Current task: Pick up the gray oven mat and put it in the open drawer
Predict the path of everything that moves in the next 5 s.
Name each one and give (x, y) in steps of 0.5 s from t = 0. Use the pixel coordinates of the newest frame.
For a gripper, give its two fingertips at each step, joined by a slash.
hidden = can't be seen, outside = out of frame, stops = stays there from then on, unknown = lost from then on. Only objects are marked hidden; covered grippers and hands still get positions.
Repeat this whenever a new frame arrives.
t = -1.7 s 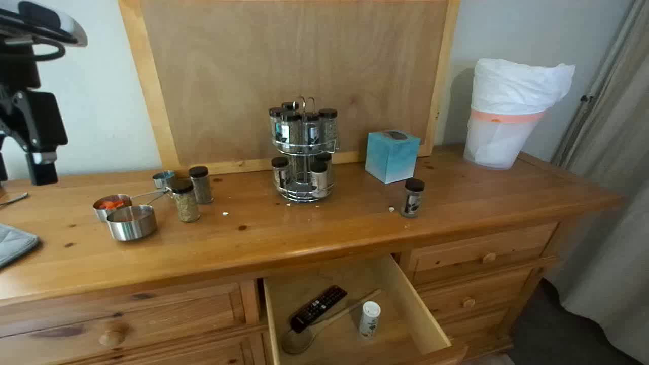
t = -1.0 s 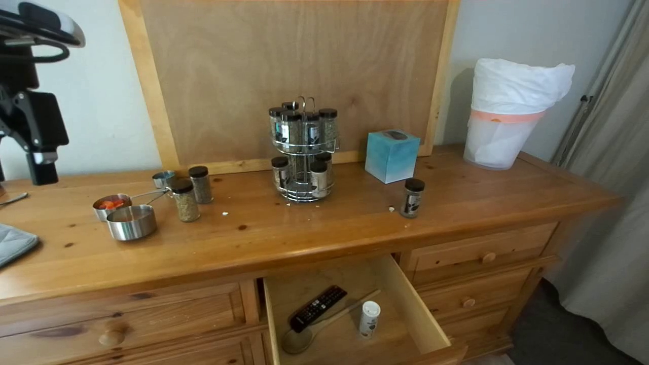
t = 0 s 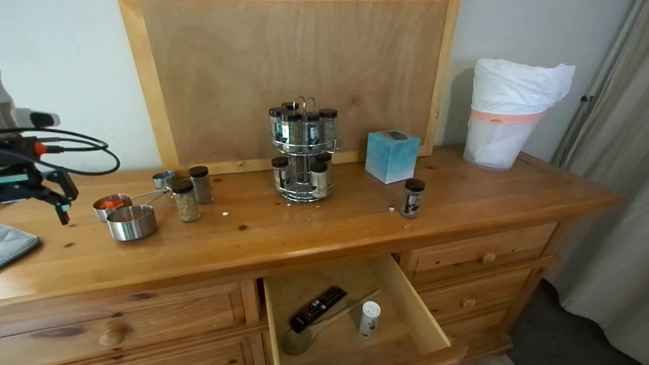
gray quilted oven mat: (6, 245) (6, 245) (6, 245) (6, 245) (5, 245) (5, 244) (2, 242) (1, 221) hidden (8, 191) (27, 172)
gripper: (64, 224)/outside (77, 223)/(20, 242) (76, 224)/(19, 244) (59, 232)/outside (54, 241)/outside (28, 247)/(0, 252) (10, 245)/(4, 246) (0, 223)/outside outside (1, 156)/outside (7, 154)/(1, 156)

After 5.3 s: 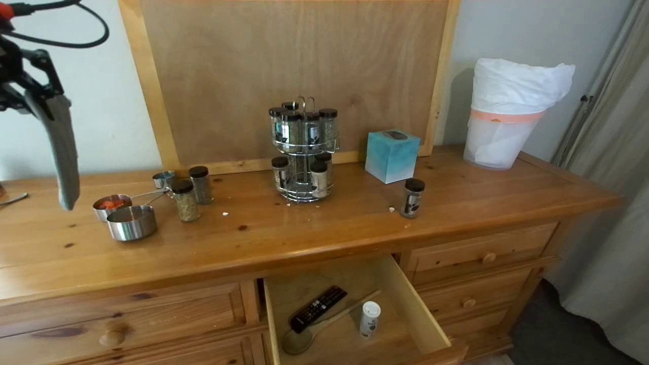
gray quilted oven mat: (60, 144) (119, 122) (179, 101) (231, 88) (254, 114) (276, 141) (313, 184) (357, 244) (362, 294) (362, 320) (366, 324)
gripper: (56, 118)/(51, 120) (98, 54)/(92, 55) (165, 26)/(160, 27) (232, 40)/(226, 43) (272, 87)/(266, 90) (272, 90)/(266, 92) (296, 154)/(292, 154) (336, 233)/(333, 231) (333, 294)/(332, 291) (338, 308)/(337, 305) (343, 317)/(342, 315)

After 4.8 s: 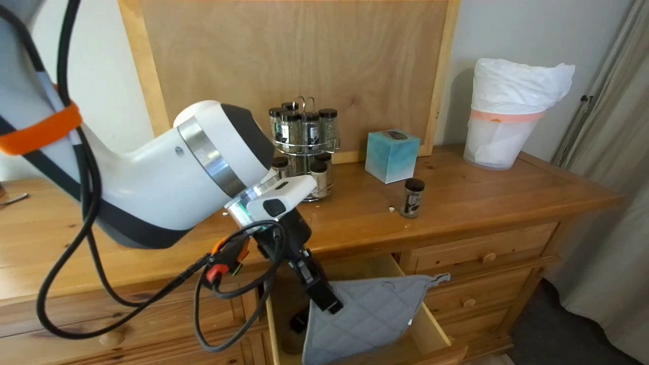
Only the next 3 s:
gray quilted oven mat: (363, 318) (369, 333) (357, 345) (338, 339) (324, 337) stops
gripper: (340, 311)/(339, 308) (347, 328)/(346, 326) (341, 338)/(337, 332) (331, 317)/(322, 303) (327, 276)/(317, 262) (305, 255)/(287, 247) (278, 238)/(245, 234)

